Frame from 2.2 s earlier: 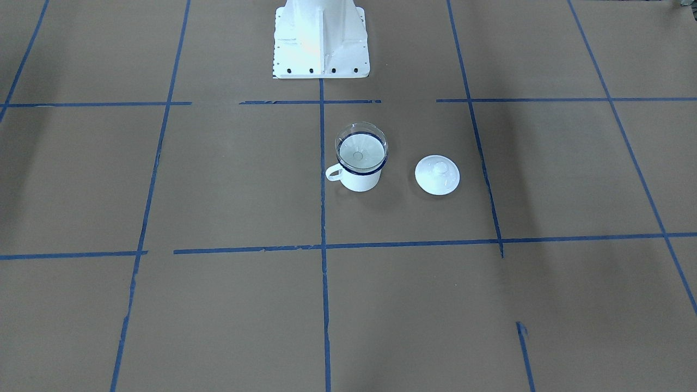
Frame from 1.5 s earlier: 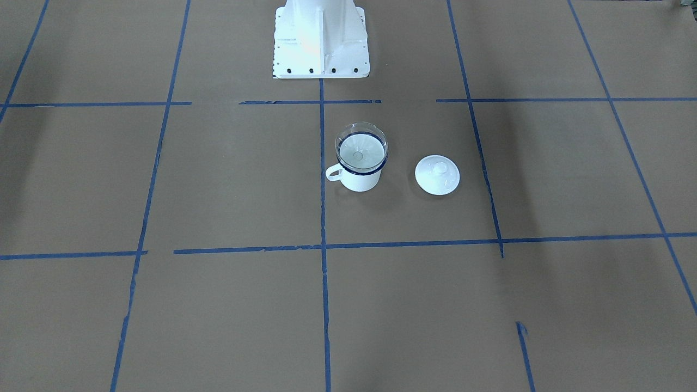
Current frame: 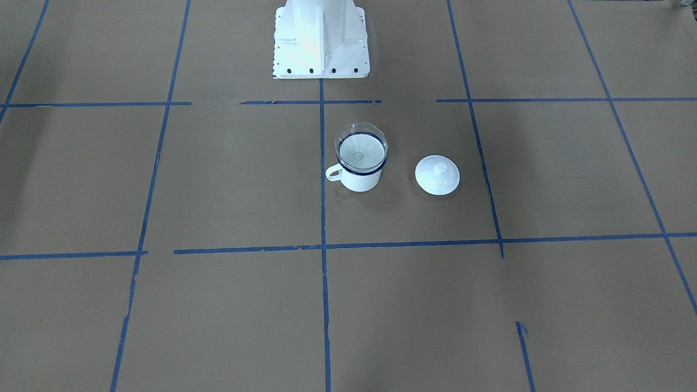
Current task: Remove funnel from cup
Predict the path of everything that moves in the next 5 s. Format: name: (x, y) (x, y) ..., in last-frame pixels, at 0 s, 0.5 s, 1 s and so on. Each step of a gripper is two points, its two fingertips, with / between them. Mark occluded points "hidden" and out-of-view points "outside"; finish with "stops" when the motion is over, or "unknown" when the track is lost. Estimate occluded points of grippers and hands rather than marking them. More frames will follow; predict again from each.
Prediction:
robot's left gripper: outside (609, 198)/(563, 185) (469, 176)/(429, 176) (396, 151)/(356, 159) (364, 150)/(332, 158) (356, 150)/(330, 157) (349, 150)/(328, 155) (348, 151)/(327, 156) (346, 153)/(329, 157) (335, 149)/(334, 150) (332, 118)/(330, 118)

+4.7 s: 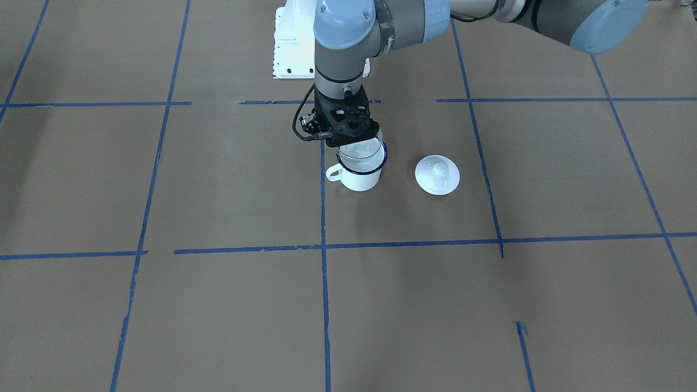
clear funnel: (358, 142) (371, 152) (383, 163) (402, 224) (433, 268) (463, 309) stops
robot's left gripper: (334, 141)/(332, 142) (335, 115)/(334, 116) (359, 159)/(357, 159) (397, 226)/(397, 227) (452, 301)/(452, 301) (473, 314)/(473, 315) (473, 312)/(473, 313) (470, 308)/(471, 309) (461, 295)/(463, 307) (472, 237)/(454, 257) (485, 175)/(444, 185)

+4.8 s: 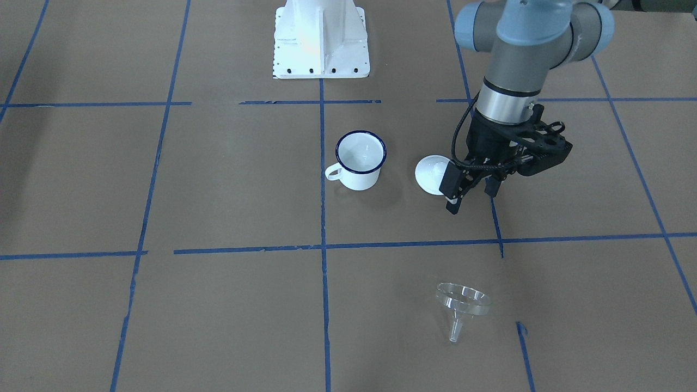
white round lid: (437, 174) (437, 174) (437, 174) (437, 174) (437, 174) (437, 174) (437, 174) (437, 174) (432, 169) (422, 157) (411, 145)
robot's left gripper: (488, 196)/(453, 210) (460, 160)/(418, 163) (446, 160)/(406, 162) (447, 164)/(411, 168) (457, 164)/(421, 167) (459, 165)/(423, 168) (457, 169)/(425, 171) (456, 170)/(426, 172) (446, 170)/(432, 171) (446, 162)/(432, 163) (430, 137)/(415, 139)

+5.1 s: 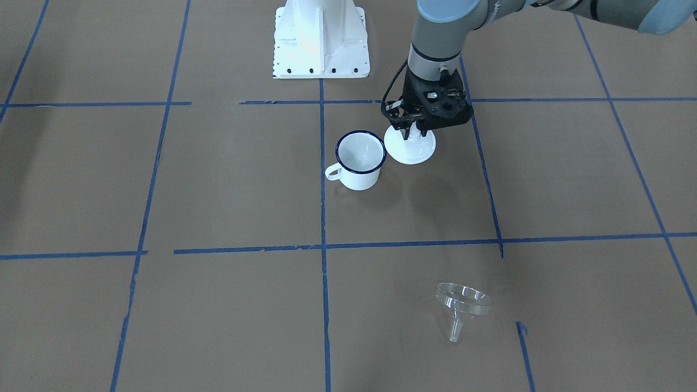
white round lid: (409, 143) (390, 145) (371, 148) (364, 149) stops
robot's left gripper: (422, 135)/(407, 138) (386, 145)/(371, 149) (376, 142)/(362, 146) (374, 140)/(359, 145) (372, 141)/(358, 145) (372, 140)/(358, 144) (371, 140)/(356, 145) (386, 133)/(347, 143) (457, 137)/(411, 139) (633, 174)/(579, 169) outside

